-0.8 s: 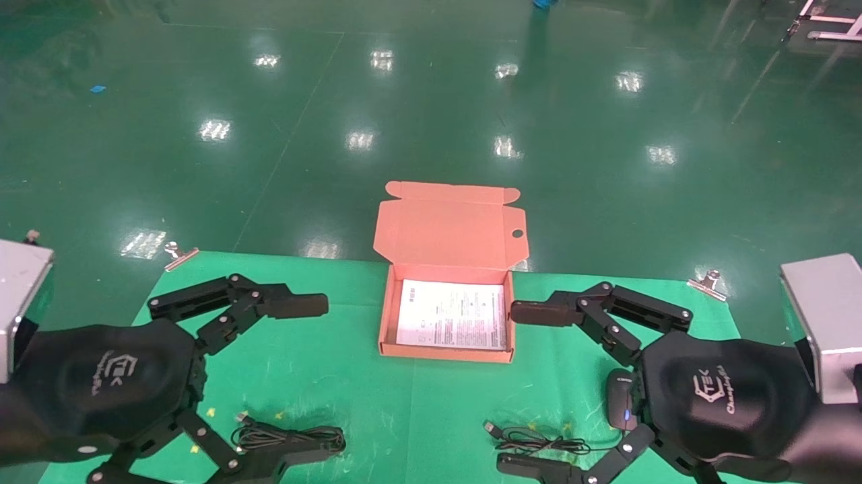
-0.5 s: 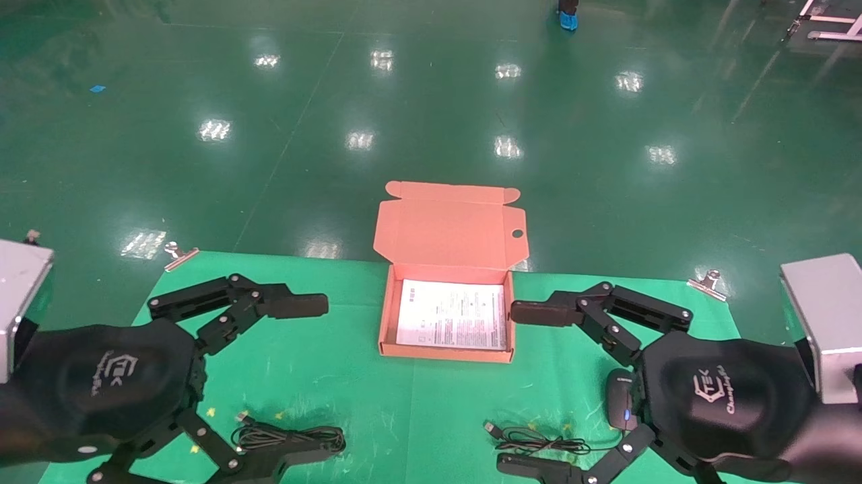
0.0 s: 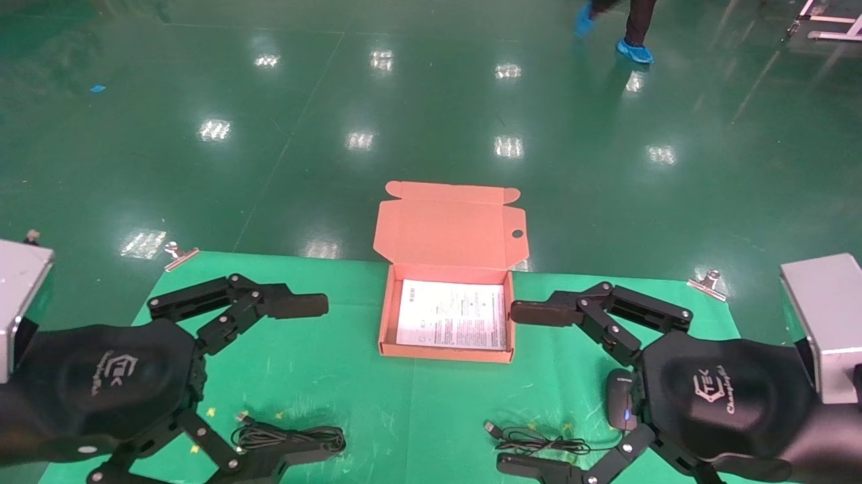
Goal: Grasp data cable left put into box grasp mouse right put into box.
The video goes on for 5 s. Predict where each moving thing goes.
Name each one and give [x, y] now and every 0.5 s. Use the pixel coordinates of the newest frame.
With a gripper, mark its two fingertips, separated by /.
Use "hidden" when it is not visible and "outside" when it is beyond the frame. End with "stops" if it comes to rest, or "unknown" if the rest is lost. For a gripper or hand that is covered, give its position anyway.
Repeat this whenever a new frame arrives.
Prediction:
coiled black data cable: [288, 437] [288, 437] [288, 437] [288, 437] [288, 437] [288, 437] [288, 437] [288, 437] [290, 434] [280, 425] [278, 361]
black wired mouse: [622, 399] hidden hidden hidden hidden [622, 399] [622, 399] [622, 399] [622, 399] [610, 390] [588, 346]
robot's left gripper: [317, 437]/[318, 321] outside/[339, 383] outside/[319, 409] [271, 471]/[290, 406] [273, 466]/[287, 408] [279, 472]/[286, 416] [276, 467]/[282, 414] [278, 463]/[283, 417] [281, 455]/[284, 427] [279, 442]/[280, 432] [259, 374]/[261, 366]
robot's right gripper: [524, 442]/[528, 330] [528, 458]/[529, 356] [551, 458]/[533, 380] [568, 443]/[539, 387] [570, 446]/[545, 393] [565, 469]/[545, 414] [566, 471]/[549, 417] [564, 468]/[549, 419] [559, 459]/[549, 428] [558, 443]/[555, 433] [592, 330]/[592, 326]

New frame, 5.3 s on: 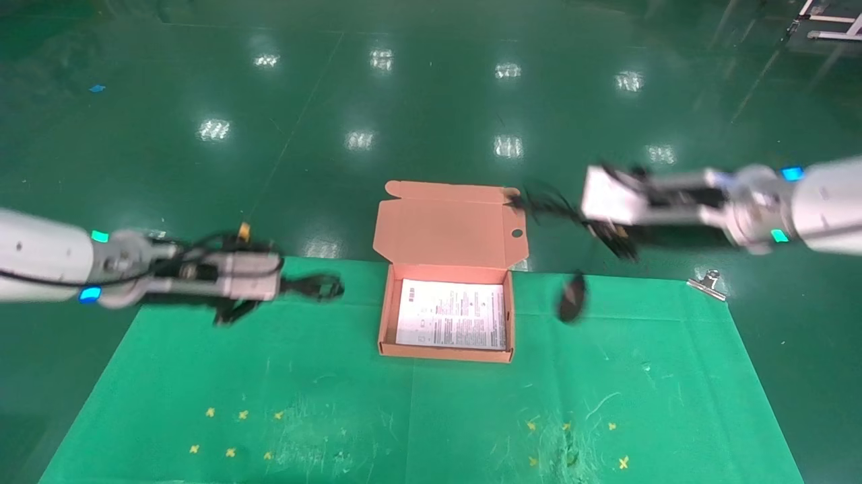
coiled black data cable: [285, 286] [304, 217] [288, 216] [243, 252] [222, 265] [234, 266] [269, 270] [356, 281] [417, 297] [438, 303] [438, 306]
black wired mouse: [571, 297] [485, 239] [466, 213] [460, 247] [438, 301] [429, 334] [436, 335] [445, 336] stops
robot's left gripper: [275, 302]/[276, 294] [298, 218]/[298, 210] [280, 225]/[280, 217] [221, 270]/[221, 262] [201, 282]/[201, 274] [201, 282]/[201, 275] [247, 283]/[247, 276] [348, 287]/[349, 280] [407, 300]/[407, 293] [424, 302]/[425, 295] [415, 290]/[417, 276]
robot's right gripper: [565, 230]/[566, 226] [468, 132]/[469, 128] [453, 131]/[454, 126] [437, 178]/[437, 174] [412, 234]/[413, 230] [439, 284]/[440, 281] [457, 289]/[458, 285] [512, 271]/[517, 255] [575, 272]/[590, 237] [589, 280]/[608, 234] [592, 269]/[614, 221]

